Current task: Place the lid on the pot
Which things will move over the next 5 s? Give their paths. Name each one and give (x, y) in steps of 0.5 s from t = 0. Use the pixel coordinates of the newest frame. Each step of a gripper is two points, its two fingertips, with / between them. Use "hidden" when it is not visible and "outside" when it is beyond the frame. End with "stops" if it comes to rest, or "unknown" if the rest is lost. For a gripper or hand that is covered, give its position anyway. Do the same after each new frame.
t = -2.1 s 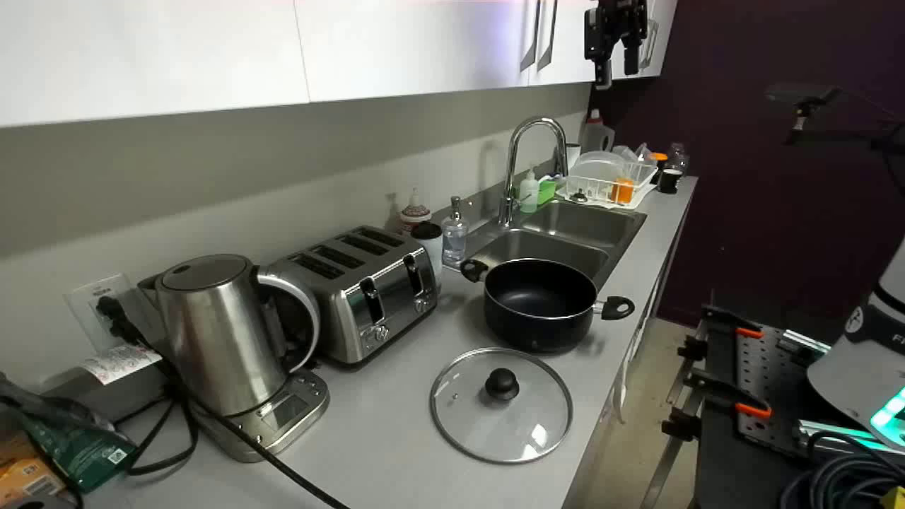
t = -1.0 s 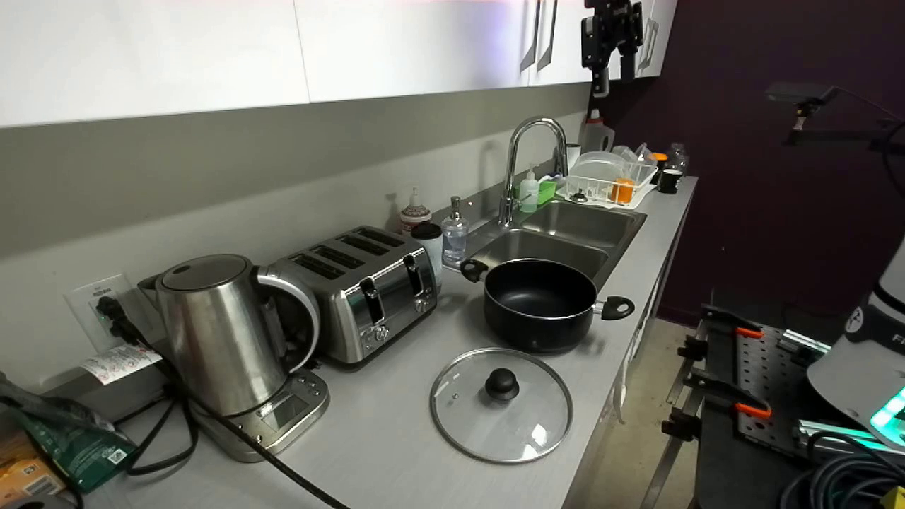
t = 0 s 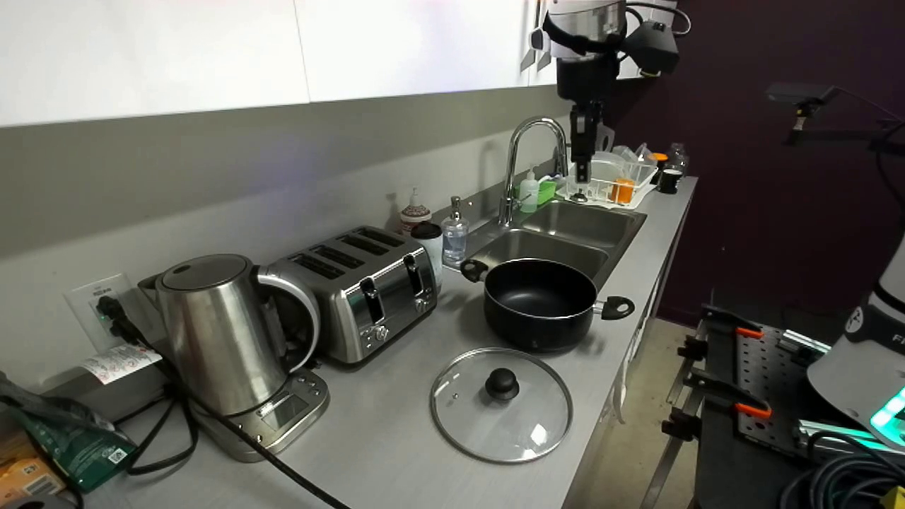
gripper: (587, 153)/(581, 179) (559, 179)/(566, 210) (534, 207)/(551, 238) (518, 235)/(544, 263) (509, 261)/(540, 286) (504, 284)/(538, 310) (503, 312)/(541, 337) (499, 335)/(540, 357) (488, 349)/(530, 369) (485, 363)/(529, 381) (489, 370)/(522, 383)

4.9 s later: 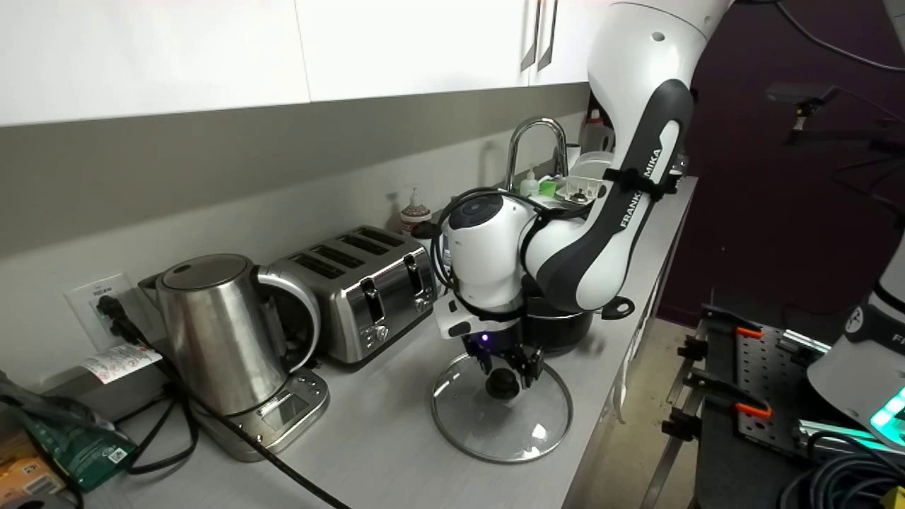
glass lid with black knob: (501, 404) (500, 405) (498, 410) (488, 408) (485, 392) (485, 373) (488, 351) (487, 327) (489, 300) (497, 280) (509, 270)
gripper: (488, 370)/(523, 383) (492, 373)/(515, 381) (488, 376)/(511, 385) (478, 372)/(504, 382) (477, 356)/(503, 368) (479, 336)/(505, 349) (486, 315)/(509, 330) (488, 291)/(507, 308) (495, 268)/(507, 284) (506, 252)/(511, 266) (518, 244)/(520, 255)

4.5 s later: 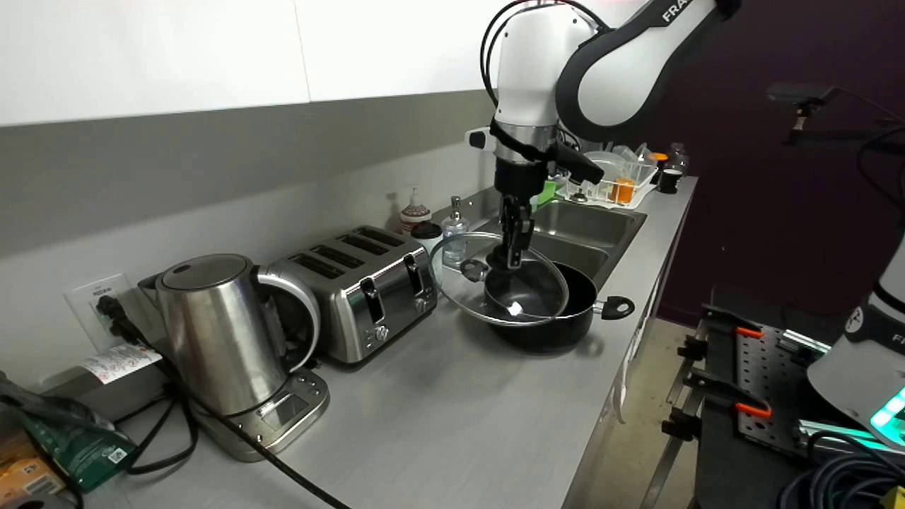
glass lid with black knob: (498, 279) (510, 269) (522, 260) (529, 260) (535, 265) (540, 272) (537, 274) (537, 277) (539, 281) stops
gripper: (507, 251)/(512, 265) (519, 243)/(520, 255) (531, 237)/(529, 247) (540, 239)/(536, 248) (547, 246)/(541, 254) (551, 253)/(544, 260) (548, 255)/(540, 261) (546, 258)/(538, 264) (548, 262)/(540, 268) stops

